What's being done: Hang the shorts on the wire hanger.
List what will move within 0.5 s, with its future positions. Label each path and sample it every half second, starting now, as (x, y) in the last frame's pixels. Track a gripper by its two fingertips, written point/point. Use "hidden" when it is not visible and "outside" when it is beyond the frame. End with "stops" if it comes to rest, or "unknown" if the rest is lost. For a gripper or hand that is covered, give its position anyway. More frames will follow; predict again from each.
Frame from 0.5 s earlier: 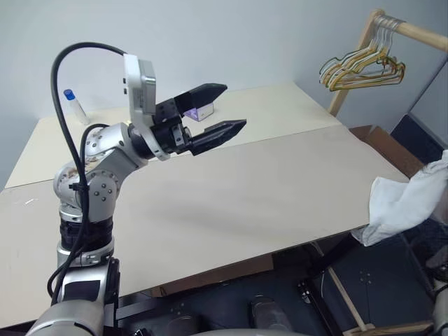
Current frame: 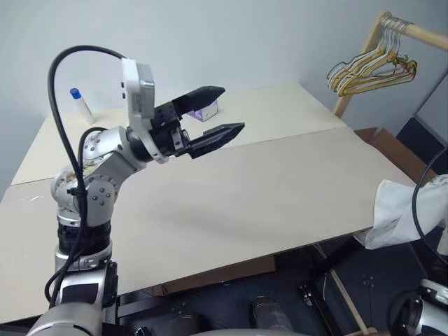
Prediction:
left gripper: (225, 90)/(245, 124) (197, 125)/(217, 155)

